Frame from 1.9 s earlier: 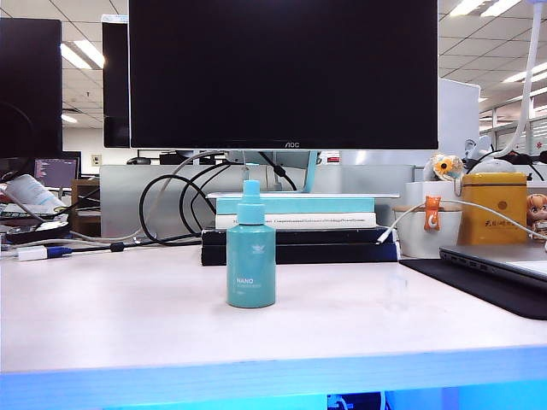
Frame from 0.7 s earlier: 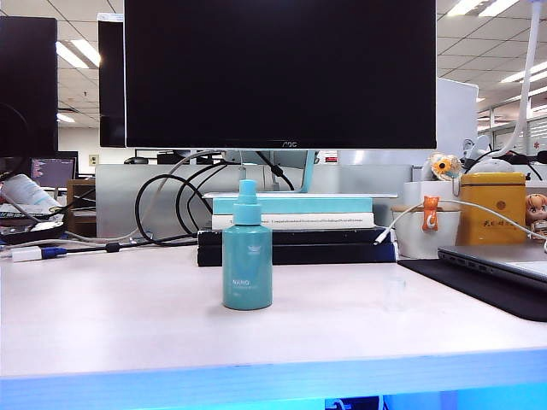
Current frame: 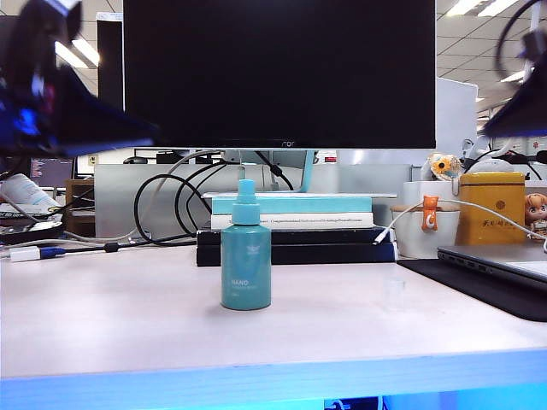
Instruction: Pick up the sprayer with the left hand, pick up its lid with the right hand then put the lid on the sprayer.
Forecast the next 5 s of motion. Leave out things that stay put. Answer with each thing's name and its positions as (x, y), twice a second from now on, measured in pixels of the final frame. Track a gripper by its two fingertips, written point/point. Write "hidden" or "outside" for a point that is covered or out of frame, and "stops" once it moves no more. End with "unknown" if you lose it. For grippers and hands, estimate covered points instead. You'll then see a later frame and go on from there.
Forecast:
teal spray bottle: (246, 252) (246, 252) (246, 252) (246, 252) (246, 252) (247, 253) (247, 253) (260, 257) stops
clear plastic lid: (394, 294) (394, 294) (394, 294) (394, 294) (394, 293) (393, 289) (370, 207) (332, 134) (287, 136) (276, 147) (267, 155)
robot's left gripper: (155, 137)/(159, 131) (199, 222)/(204, 228) (213, 220)/(223, 226) (239, 227)/(241, 223) (248, 240)/(250, 238) (249, 246)/(251, 245) (249, 246)/(251, 245) (285, 249)/(288, 251) (287, 261)/(290, 264) stops
robot's right gripper: (485, 133)/(486, 133) (405, 190)/(449, 210) (373, 269)/(417, 273) (373, 291)/(412, 292) (369, 291)/(403, 291) (374, 297)/(385, 298) (355, 233)/(365, 237) (310, 121)/(317, 131) (269, 129)/(277, 141) (256, 134)/(266, 143) (241, 152)/(252, 161)

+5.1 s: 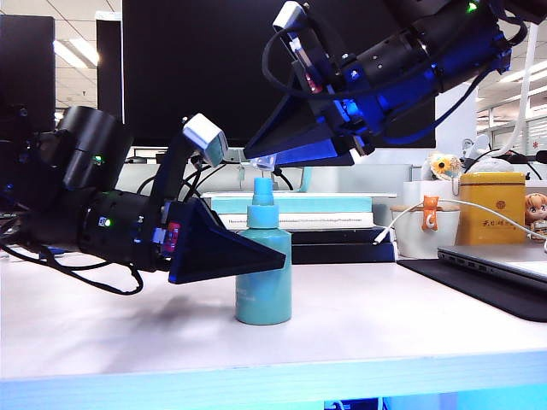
teal spray bottle: (263, 260) (263, 260) (259, 259) (258, 258) (259, 257) (253, 252) stops
clear plastic lid: (265, 156) (270, 165) (261, 172) (261, 181) (258, 186) (253, 188) stops
robot's left gripper: (289, 260)/(290, 262) (289, 260)/(290, 263) (288, 260)/(290, 264) (288, 260)/(290, 264) (288, 261)/(290, 264) (268, 259)/(281, 262) (258, 243)/(281, 241) (140, 269)/(170, 291) (85, 102)/(133, 109) outside outside
robot's right gripper: (242, 152)/(252, 161) (247, 166)/(257, 174) (236, 170)/(247, 178) (237, 176)/(253, 186) (226, 156)/(255, 174) (292, 121)/(320, 137) (320, 96)/(349, 109) (399, 14)/(432, 22) outside outside outside

